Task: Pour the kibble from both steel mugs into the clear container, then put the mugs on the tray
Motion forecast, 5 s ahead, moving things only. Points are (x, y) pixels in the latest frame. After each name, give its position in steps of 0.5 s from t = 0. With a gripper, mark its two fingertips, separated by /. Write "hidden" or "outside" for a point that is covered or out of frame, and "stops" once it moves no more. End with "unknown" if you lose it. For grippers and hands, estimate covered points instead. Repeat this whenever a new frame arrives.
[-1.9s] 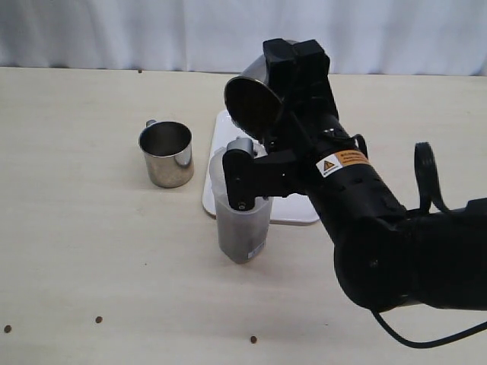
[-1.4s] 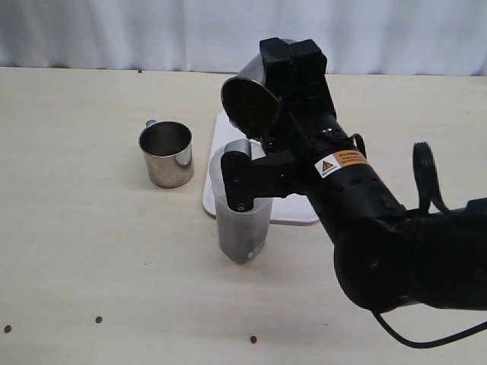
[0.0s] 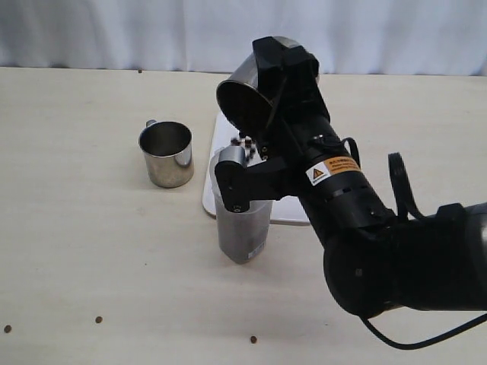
steel mug: (265, 85) (264, 85) (263, 84) (262, 84) (262, 84) (260, 84) (263, 84) (279, 67) (274, 65) (270, 70) (268, 75)
robot's right gripper: (266, 94)/(262, 50) (264, 93)/(259, 50) (264, 92)/(259, 49) (264, 91)/(259, 48) (263, 91)/(258, 48) (262, 91)/(256, 48) (260, 91)/(255, 48) (277, 77)/(277, 31) (270, 73)/(269, 25) (262, 90)/(256, 47) (258, 94)/(251, 52)

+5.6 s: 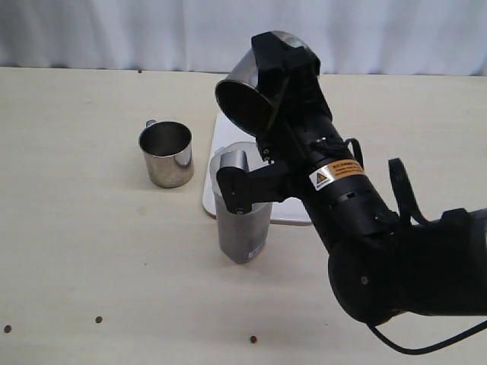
steel mug: (266, 82) (283, 79) (300, 77) (303, 84) (300, 76) (301, 70) (277, 57) (248, 69) (273, 61) (272, 72) (264, 79)
robot's right gripper: (266, 89)/(261, 46) (282, 91)/(281, 46) (288, 99)/(310, 44) (301, 96)/(338, 50) (295, 87)/(321, 32) (305, 89)/(317, 36) (275, 59)/(280, 4) (239, 77)/(232, 32) (275, 61)/(275, 13) (273, 91)/(268, 49) (262, 87)/(255, 45)

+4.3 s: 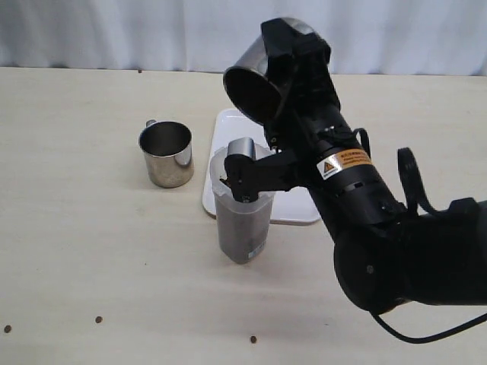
steel mug: (275, 70) (267, 76) (263, 80) (265, 81) (270, 79) (266, 78) (250, 80) (262, 79) (263, 80) (283, 62) (303, 45)
robot's right gripper: (273, 80)/(270, 35) (262, 87)/(255, 46) (262, 87)/(255, 45) (264, 83)/(258, 41) (263, 86)/(256, 44) (271, 86)/(266, 43) (247, 84)/(238, 44) (260, 85)/(253, 43) (262, 85)/(254, 43) (263, 85)/(256, 43) (298, 55)/(307, 1)

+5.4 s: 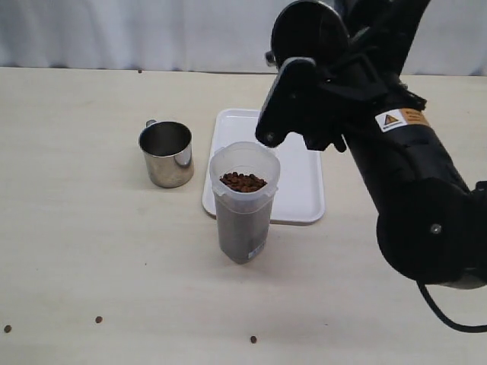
steel mug: (323, 36) (350, 55) (380, 75) (434, 81) (456, 85) (457, 103) (467, 121) (455, 147) (444, 163) (476, 158) (458, 128)
robot's right gripper: (315, 53)/outside (316, 67)/(374, 33) (335, 80)/(395, 68) (392, 79)/(454, 76) (415, 109)/(477, 99) (412, 119)/(472, 108) (425, 112)/(485, 103) (429, 151)/(480, 150) (401, 163)/(449, 160) (437, 147)/(485, 148) (484, 137)/outside

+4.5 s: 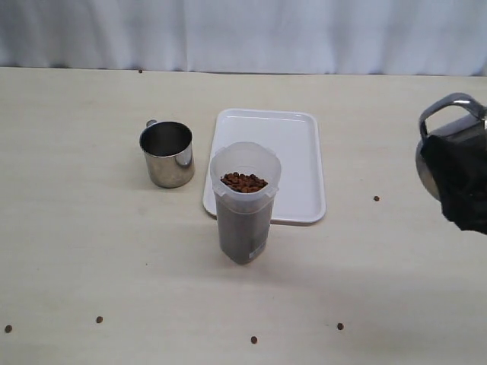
steel mug: (476, 158) (458, 128) (440, 97) (422, 67) (393, 33) (352, 49) (330, 49) (311, 49) (306, 62) (288, 67) (286, 66)
robot's right gripper: (437, 147)/(485, 148) (484, 137)/outside (432, 126)/(485, 117) (373, 84)/(426, 49) (359, 53)/(405, 9) (335, 79)/(365, 33) (318, 83)/(334, 28) (328, 87)/(332, 28) (310, 91)/(304, 35) (286, 93)/(272, 38) (290, 87)/(268, 37)

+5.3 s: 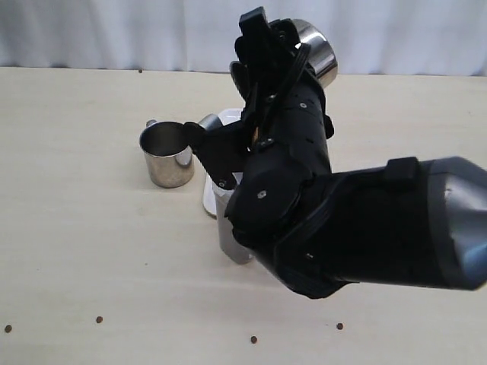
steel mug: (285, 65) (264, 76) (269, 79) (272, 71) (277, 61) (277, 61) (291, 66) (360, 90) (376, 132) (346, 151) (339, 143)
robot's right gripper: (289, 87)/(267, 38) (272, 96)/(244, 49) (279, 97)/(247, 54) (286, 82)/(254, 36) (289, 79)/(252, 37) (291, 78)/(250, 39) (297, 83)/(257, 43) (365, 104)/(370, 41) (362, 152)/(400, 133) (320, 165)/(354, 155) (312, 153)/(345, 146)

